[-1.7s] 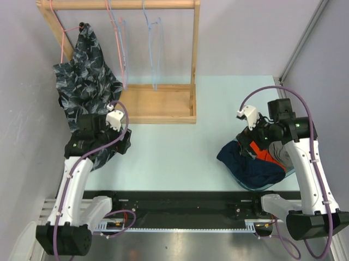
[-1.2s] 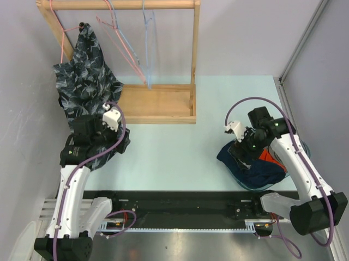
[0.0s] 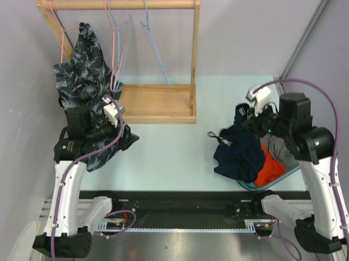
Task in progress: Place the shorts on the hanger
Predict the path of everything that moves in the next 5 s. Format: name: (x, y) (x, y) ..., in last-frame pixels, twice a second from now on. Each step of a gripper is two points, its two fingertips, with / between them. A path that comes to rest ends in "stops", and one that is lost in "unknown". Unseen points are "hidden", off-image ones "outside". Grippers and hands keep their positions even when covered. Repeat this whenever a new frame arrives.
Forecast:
navy blue shorts: (240, 148) (211, 136) (187, 140) (173, 150) (173, 152) (173, 157) (170, 159) stops
light blue wire hanger: (155, 46) (153, 46) (152, 45) (149, 43) (148, 42) (148, 44) stops
robot's left gripper: (125, 123)/(139, 136) (131, 123)/(142, 140) (138, 116)/(147, 133) (146, 120)/(153, 132) (151, 126)/(156, 136) (149, 135)/(149, 135) (137, 144)/(137, 144) (132, 149)/(132, 149) (128, 150)/(128, 150) (125, 150)/(126, 150) (123, 149)/(127, 152)
robot's right gripper: (244, 123)/(244, 123) (215, 91)/(215, 91) (176, 110)/(176, 110) (162, 117)/(162, 117) (160, 119)/(160, 118) (168, 126)/(170, 120) (173, 137)/(179, 127) (161, 141)/(168, 132) (155, 143)/(163, 134) (154, 135)/(163, 128) (167, 140)/(167, 140)

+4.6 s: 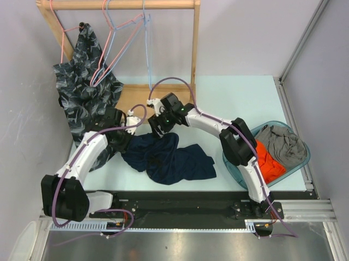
navy blue shorts: (167, 158) (170, 156) (171, 155) (171, 152) (163, 131) (151, 111) (154, 130) (164, 153) (165, 159) stops
robot's left gripper: (125, 150)/(126, 150) (123, 150)/(128, 154) (127, 147)/(135, 153) (134, 148)/(134, 148) (117, 123)/(117, 123) (94, 88)/(94, 88) (96, 108)/(96, 108) (126, 138)/(126, 138) (134, 153)/(134, 153) (127, 146)/(135, 157) (109, 86)/(124, 95)
robot's right gripper: (154, 137)/(161, 130) (173, 136)/(173, 136) (178, 132)/(178, 132) (185, 127)/(185, 127) (195, 109)/(195, 109) (201, 71)/(201, 71) (201, 91)/(201, 91) (199, 119)/(199, 119) (192, 136)/(193, 136) (187, 141)/(200, 133) (197, 122)/(212, 112)

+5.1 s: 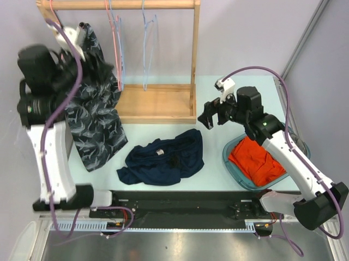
light blue wire hanger: (149, 46) (151, 46) (151, 46) (153, 42) (149, 42) (151, 85) (159, 115) (163, 116) (176, 103) (191, 127) (189, 159)
robot's left gripper: (98, 60)/(113, 65) (117, 48)/(126, 50) (136, 47)/(147, 51) (150, 53)/(151, 54) (145, 44)/(145, 44) (145, 93)/(145, 93) (155, 124)/(155, 124) (160, 122)/(160, 122) (154, 121)/(166, 129) (146, 133)/(158, 153) (151, 142)/(155, 164)
robot's right gripper: (198, 118)/(214, 108) (198, 115)/(214, 105) (197, 115)/(213, 106) (197, 115)/(212, 106) (197, 115)/(212, 106) (194, 101)/(209, 93) (165, 109)/(177, 103) (158, 107)/(165, 107) (170, 102)/(170, 102) (192, 131)/(192, 131) (196, 173)/(196, 173)

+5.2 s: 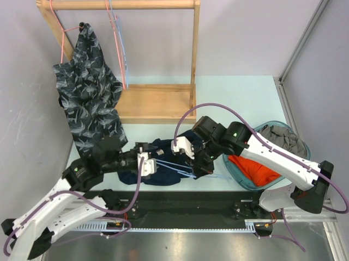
light blue wire hanger: (188, 171) (178, 163) (170, 156) (176, 150) (179, 139) (184, 122) (183, 132) (182, 136) (182, 139) (178, 140) (172, 141)
robot's left gripper: (158, 149)/(159, 165) (166, 165)/(166, 165) (157, 157)/(157, 157) (161, 153)/(161, 153) (157, 146)/(160, 152) (137, 138)/(150, 151) (134, 146)/(140, 155) (134, 150)/(139, 159) (135, 149)/(138, 160) (137, 154)/(137, 154) (139, 150)/(139, 150)
robot's right gripper: (194, 177)/(194, 177) (191, 172)/(191, 172) (193, 148)/(201, 132) (178, 146)/(179, 132) (176, 139)/(176, 139) (186, 118)/(186, 118) (186, 131)/(186, 131) (182, 135)/(182, 135) (181, 138)/(181, 138) (174, 138)/(174, 138) (163, 139)/(163, 139)

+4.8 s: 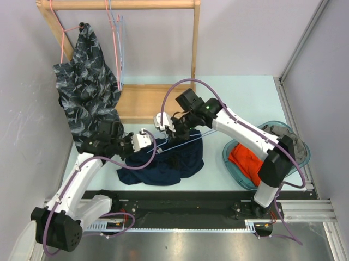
light blue wire hanger: (174, 141) (168, 142) (166, 142) (165, 142) (165, 143) (165, 144) (164, 145) (163, 146) (160, 141) (158, 137) (161, 138)
robot's left gripper: (138, 150)/(138, 150) (138, 146)/(140, 151) (127, 142)/(130, 153) (137, 145)/(138, 151) (141, 149)/(141, 149) (141, 150)/(141, 150) (140, 150)/(140, 150) (139, 151)/(139, 151) (136, 149)/(136, 149) (135, 145)/(135, 145) (141, 143)/(141, 143)
robot's right gripper: (168, 142)/(168, 142) (158, 137)/(158, 137) (157, 139)/(157, 139) (157, 138)/(157, 138) (157, 139)/(157, 139) (169, 131)/(171, 115) (185, 130)/(189, 124) (183, 142)/(188, 136) (197, 137)/(197, 137) (206, 131)/(206, 131) (198, 128)/(198, 128)

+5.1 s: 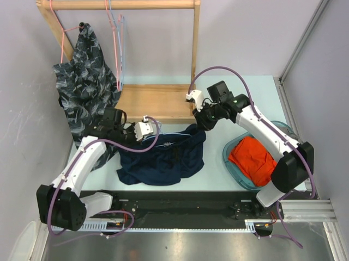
navy blue shorts: (162, 158) (162, 158) (162, 158) (161, 158) (165, 156) (171, 154) (172, 153) (172, 152) (171, 147) (170, 141) (166, 145)
light blue wire hanger: (162, 138) (166, 137) (167, 138) (168, 140) (175, 136) (185, 132) (189, 132) (190, 132) (184, 124) (175, 113) (162, 114)
robot's left gripper: (141, 143)/(141, 143) (142, 139)/(142, 139) (142, 140)/(142, 140) (141, 139)/(141, 140) (138, 133)/(139, 136) (133, 121)/(137, 131) (134, 127)/(140, 138) (129, 124)/(129, 124) (124, 114)/(133, 124) (146, 115)/(155, 127) (157, 131)/(165, 136)
robot's right gripper: (197, 129)/(198, 128) (181, 132)/(184, 121) (167, 136)/(167, 129) (169, 134)/(169, 134) (176, 131)/(176, 131) (190, 127)/(190, 127) (193, 126)/(193, 126) (195, 127)/(195, 127) (194, 116)/(194, 116) (179, 108)/(179, 108) (156, 110)/(156, 110)

